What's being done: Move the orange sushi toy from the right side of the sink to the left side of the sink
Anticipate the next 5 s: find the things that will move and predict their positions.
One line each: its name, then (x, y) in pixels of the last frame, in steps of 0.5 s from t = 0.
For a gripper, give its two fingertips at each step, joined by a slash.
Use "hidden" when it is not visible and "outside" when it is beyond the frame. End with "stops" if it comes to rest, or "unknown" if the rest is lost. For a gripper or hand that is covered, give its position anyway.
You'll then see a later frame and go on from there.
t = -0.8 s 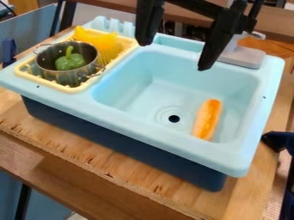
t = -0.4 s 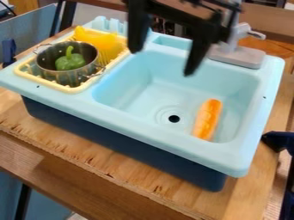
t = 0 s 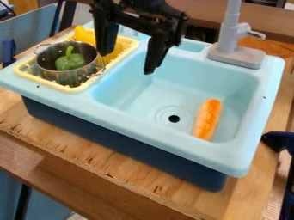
orange sushi toy: (207, 121) (207, 121) (207, 121) (207, 121) (203, 114) (197, 105) (192, 96) (178, 94) (159, 97) (145, 100) (147, 104)
black robot gripper: (104, 55)/(147, 73) (127, 73)/(169, 87) (150, 92)/(191, 101) (172, 110)/(212, 115) (176, 109)/(214, 114) (175, 104)/(210, 110) (174, 98)/(207, 105) (164, 97)/(193, 104) (147, 99)/(173, 106) (133, 102)/(157, 108) (134, 107)/(158, 114)

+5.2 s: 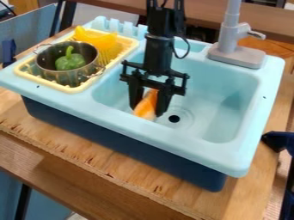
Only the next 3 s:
black robot gripper: (135, 109)/(159, 116) (128, 110)/(152, 117) (125, 93)/(155, 103) (126, 73)/(162, 85) (134, 56)/(173, 70) (136, 49)/(177, 63) (136, 49)/(176, 63)

